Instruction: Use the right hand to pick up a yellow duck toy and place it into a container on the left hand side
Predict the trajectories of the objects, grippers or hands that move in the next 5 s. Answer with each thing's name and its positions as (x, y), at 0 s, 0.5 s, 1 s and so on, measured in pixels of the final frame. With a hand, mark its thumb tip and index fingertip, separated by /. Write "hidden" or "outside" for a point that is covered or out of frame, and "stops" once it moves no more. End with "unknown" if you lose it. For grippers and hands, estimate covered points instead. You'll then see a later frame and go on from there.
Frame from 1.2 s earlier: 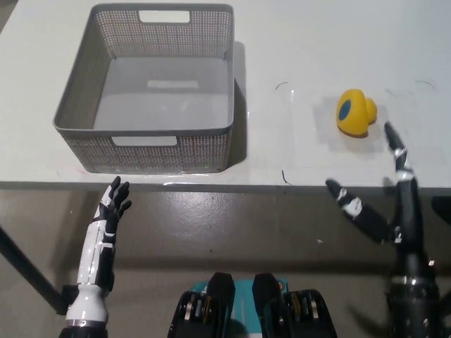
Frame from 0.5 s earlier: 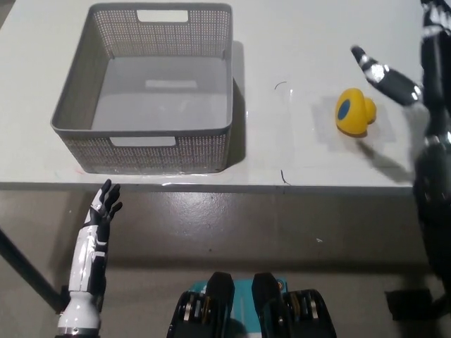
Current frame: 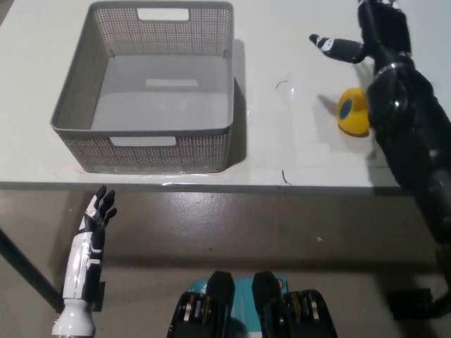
yellow rubber duck: (355, 113) (355, 113) (355, 113) (355, 113) (356, 113) (354, 114) (347, 117) (331, 104) (303, 35) (232, 2) (171, 22)
left robot hand: (113, 191)/(104, 186) (98, 191)/(89, 186) (94, 191)/(85, 186) (90, 190)/(80, 186) (82, 190)/(72, 186) (69, 188)/(58, 184) (51, 185)/(40, 181) (38, 184)/(27, 181) (36, 188)/(25, 184) (52, 192)/(41, 188) (80, 188)/(70, 183)
right robot hand: (311, 37)/(359, 0) (309, 66)/(339, 22) (316, 78)/(345, 35) (321, 93)/(351, 55) (320, 105)/(352, 73) (323, 113)/(347, 85) (329, 112)/(337, 93) (315, 91)/(320, 81) outside outside (142, 2)/(156, 0)

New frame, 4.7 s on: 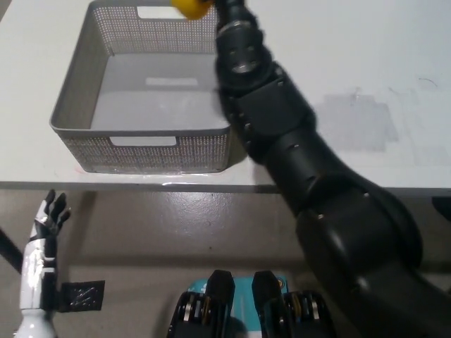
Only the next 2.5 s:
yellow rubber duck: (193, 1) (156, 36) (146, 108) (144, 138) (146, 139) (142, 140)
left robot hand: (63, 194)/(52, 190) (92, 183)/(82, 179) (99, 180)/(90, 175) (102, 180)/(93, 175) (103, 184)/(95, 179) (101, 186)/(93, 181)
right robot hand: outside (142, 2)/(156, 0) (130, 5)/(168, 0) outside (274, 92)/(312, 44) (311, 191)/(344, 137)

